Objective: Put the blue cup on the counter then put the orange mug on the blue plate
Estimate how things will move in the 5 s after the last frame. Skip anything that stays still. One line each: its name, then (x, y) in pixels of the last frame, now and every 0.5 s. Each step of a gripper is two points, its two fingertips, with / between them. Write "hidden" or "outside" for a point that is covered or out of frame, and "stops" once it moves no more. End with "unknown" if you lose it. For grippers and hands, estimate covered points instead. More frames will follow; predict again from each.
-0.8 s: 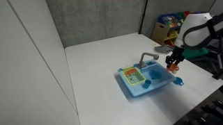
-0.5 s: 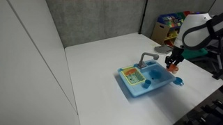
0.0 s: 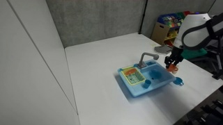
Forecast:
orange mug: (172, 68) (167, 66) (165, 69) (163, 71) (162, 74) (160, 75) (159, 74) stops
gripper: (174, 67)/(167, 68) (169, 65)/(163, 66) (165, 68)/(159, 70) (164, 71)/(159, 72) (164, 72)/(158, 74) (165, 71)/(156, 74) (166, 68)/(157, 71) (170, 64)/(160, 66) (176, 63)/(166, 65) (177, 60)/(167, 63) (179, 55)/(169, 58)

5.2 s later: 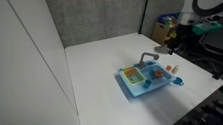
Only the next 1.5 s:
gripper: (181, 51)/(171, 54) (188, 44)/(177, 47) (195, 40)/(184, 43) (197, 40)/(186, 43)

